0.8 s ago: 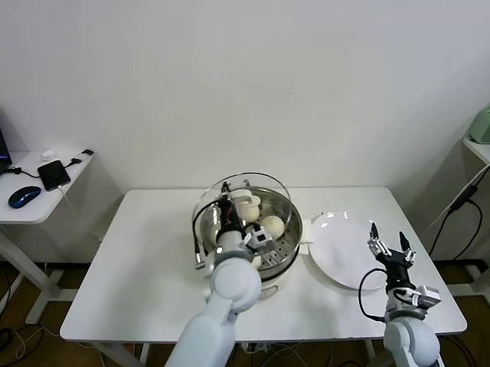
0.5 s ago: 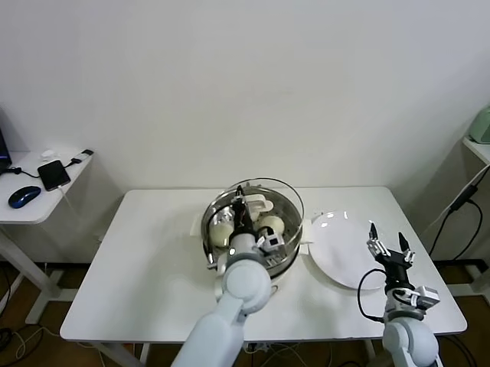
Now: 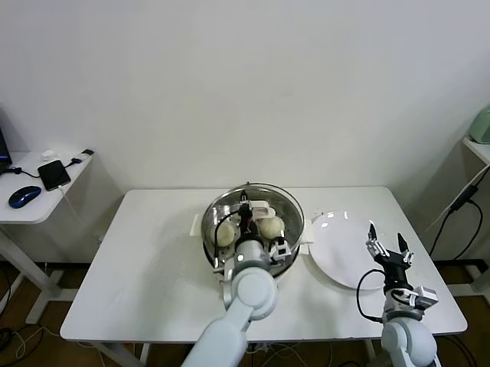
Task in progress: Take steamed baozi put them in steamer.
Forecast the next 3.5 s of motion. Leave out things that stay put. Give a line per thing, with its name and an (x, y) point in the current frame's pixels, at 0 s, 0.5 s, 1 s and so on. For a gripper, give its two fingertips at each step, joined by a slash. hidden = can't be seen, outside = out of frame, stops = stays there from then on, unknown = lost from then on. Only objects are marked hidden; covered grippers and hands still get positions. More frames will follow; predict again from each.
robot's left gripper: (243, 191)/(243, 194) (241, 196)/(241, 199) (241, 198)/(241, 200) (241, 198)/(244, 211) (241, 198)/(251, 221) (204, 193)/(222, 215) (154, 223)/(185, 235) (147, 268)/(181, 272)
robot's right gripper: (401, 237)/(374, 227) (402, 237)/(375, 227) (402, 238)/(375, 228) (400, 238)/(373, 227) (398, 239)/(371, 229) (385, 241)/(358, 233) (367, 252)/(340, 249) (359, 268)/(330, 267)

